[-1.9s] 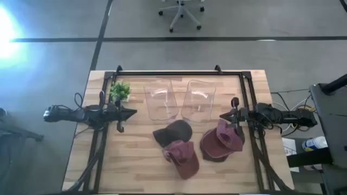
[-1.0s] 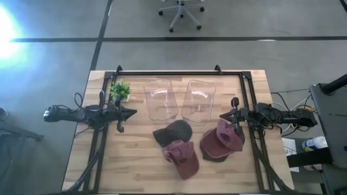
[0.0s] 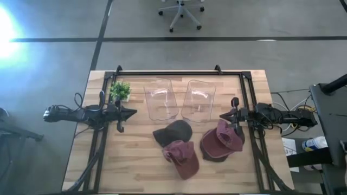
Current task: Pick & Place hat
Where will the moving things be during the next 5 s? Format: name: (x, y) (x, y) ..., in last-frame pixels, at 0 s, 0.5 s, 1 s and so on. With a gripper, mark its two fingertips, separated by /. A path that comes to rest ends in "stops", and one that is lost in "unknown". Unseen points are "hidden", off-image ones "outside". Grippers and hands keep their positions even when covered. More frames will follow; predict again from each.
robot's left gripper: (137, 113)/(137, 113) (137, 113)/(137, 113) (137, 113)/(137, 113) (137, 113)/(137, 113) (137, 112)/(137, 112) (137, 112)/(137, 112) (131, 106)/(131, 106) (127, 101)/(127, 101) (125, 97)/(125, 97) (127, 99)/(127, 99) (128, 101)/(128, 101)
robot's right gripper: (220, 117)/(220, 117) (220, 117)/(220, 117) (220, 117)/(220, 117) (220, 117)/(220, 117) (220, 117)/(220, 117) (220, 116)/(220, 116) (231, 98)/(231, 98) (242, 89)/(242, 89) (223, 105)/(223, 103) (235, 119)/(237, 117) (236, 137)/(240, 130)

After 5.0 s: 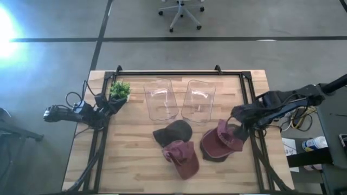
maroon baseball cap: (222, 139) (222, 139) (222, 139) (222, 139) (224, 134) (227, 128) (216, 135) (201, 144) (195, 147) stops
robot's left gripper: (128, 101)/(128, 101) (128, 101)/(128, 101) (127, 100)/(127, 100) (127, 100)/(127, 100) (127, 100)/(127, 100) (128, 101)/(128, 101) (133, 103)/(133, 103) (134, 104)/(134, 104) (134, 108)/(134, 108) (142, 112)/(142, 112) (150, 117)/(150, 117)
robot's right gripper: (236, 137)/(240, 130) (229, 139)/(234, 132) (230, 138)/(233, 133) (231, 136)/(231, 136) (228, 127)/(228, 127) (236, 119)/(236, 119) (216, 137)/(216, 137) (197, 145)/(198, 144) (186, 147)/(188, 143) (208, 141)/(211, 137) (200, 146)/(203, 141)

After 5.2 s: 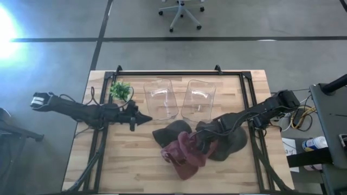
maroon baseball cap: (196, 148) (194, 147) (193, 134) (191, 121) (184, 123) (179, 127) (176, 131) (181, 142) (187, 150) stops
robot's left gripper: (152, 118)/(152, 118) (157, 121)/(157, 121) (165, 133)/(165, 133) (182, 128)/(182, 128) (186, 118)/(186, 118) (185, 119)/(185, 119) (185, 125)/(185, 125) (185, 138)/(185, 138) (192, 147)/(192, 147) (180, 153)/(180, 153) (186, 158)/(186, 158)
robot's right gripper: (201, 143)/(202, 142) (202, 137)/(202, 137) (205, 115)/(205, 115) (198, 112)/(198, 112) (192, 121)/(192, 121) (185, 130)/(185, 130) (178, 135)/(180, 133) (195, 142)/(197, 137) (202, 148)/(205, 144) (195, 164)/(197, 160) (190, 164)/(193, 161)

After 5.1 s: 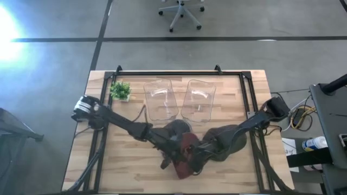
maroon baseball cap: (188, 149) (186, 149) (185, 147) (183, 145) (182, 144) (177, 140) (176, 142) stops
maroon baseball cap: (181, 159) (180, 159) (177, 157) (176, 155) (176, 155) (172, 152) (170, 154) stops
dark gray baseball cap: (172, 134) (171, 133) (167, 130) (164, 128) (164, 128) (159, 126) (157, 128) (156, 129) (155, 129) stops
clear plastic bin: (161, 101) (161, 100) (159, 96) (157, 93) stops
robot's left gripper: (187, 163)/(187, 163) (185, 177)/(185, 177) (177, 167)/(177, 167) (185, 159)/(185, 159) (183, 157)/(183, 157) (175, 151)/(175, 151) (172, 155)/(172, 155) (177, 156)/(177, 156) (173, 155)/(173, 155) (172, 156)/(172, 156) (173, 158)/(173, 158)
robot's right gripper: (191, 163)/(193, 160) (198, 163)/(200, 159) (202, 159)/(205, 156) (209, 159)/(211, 156) (196, 161)/(198, 158) (190, 152)/(192, 149) (193, 155)/(195, 152) (190, 164)/(190, 159) (183, 170)/(183, 161) (179, 164)/(180, 154) (177, 158)/(178, 154)

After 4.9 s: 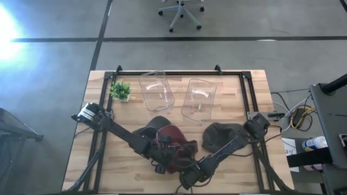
maroon baseball cap: (177, 144) (177, 143) (186, 138) (196, 111) (191, 109) (197, 102) (201, 88) (202, 101) (200, 105) (200, 104) (200, 102)
maroon baseball cap: (169, 154) (167, 155) (164, 162) (163, 165) stops
dark gray baseball cap: (153, 129) (152, 131) (157, 133) (159, 135) stops
robot's left gripper: (173, 158)/(173, 158) (174, 155)/(174, 155) (168, 128)/(168, 128) (167, 128)/(167, 128) (166, 127)/(166, 127) (167, 117)/(167, 117) (167, 112)/(167, 112) stops
robot's right gripper: (178, 159)/(179, 154) (179, 156)/(179, 155) (191, 145)/(191, 145) (204, 98)/(204, 98) (194, 96)/(194, 96) (197, 89)/(197, 89) (199, 86)/(199, 86) (202, 93)/(202, 93) (197, 101)/(197, 101) (193, 99)/(193, 99) (196, 93)/(196, 92)

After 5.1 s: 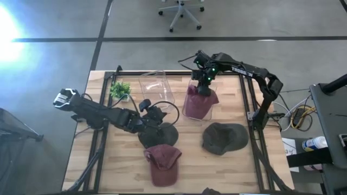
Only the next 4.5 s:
maroon baseball cap: (200, 102) (200, 102) (200, 102) (199, 102) (197, 102) (192, 101) (190, 101) stops
clear plastic bin: (199, 101) (199, 101) (199, 101) (199, 101) (197, 101) (192, 100) (190, 99) stops
robot's left gripper: (167, 114)/(167, 114) (172, 108)/(172, 108) (180, 87)/(180, 87) (185, 85)/(185, 85) (186, 84)/(186, 84) (186, 85)/(186, 85) (186, 86)/(186, 86) (185, 83)/(185, 83) (186, 92)/(186, 92) (188, 99)/(188, 99)
robot's right gripper: (197, 93)/(197, 91) (198, 92)/(198, 87) (217, 94)/(220, 90) (215, 103)/(219, 99) (205, 97)/(208, 94) (197, 95)/(198, 91) (195, 96)/(196, 92) (194, 98)/(195, 93) (194, 97)/(195, 93) (193, 93)/(194, 89)

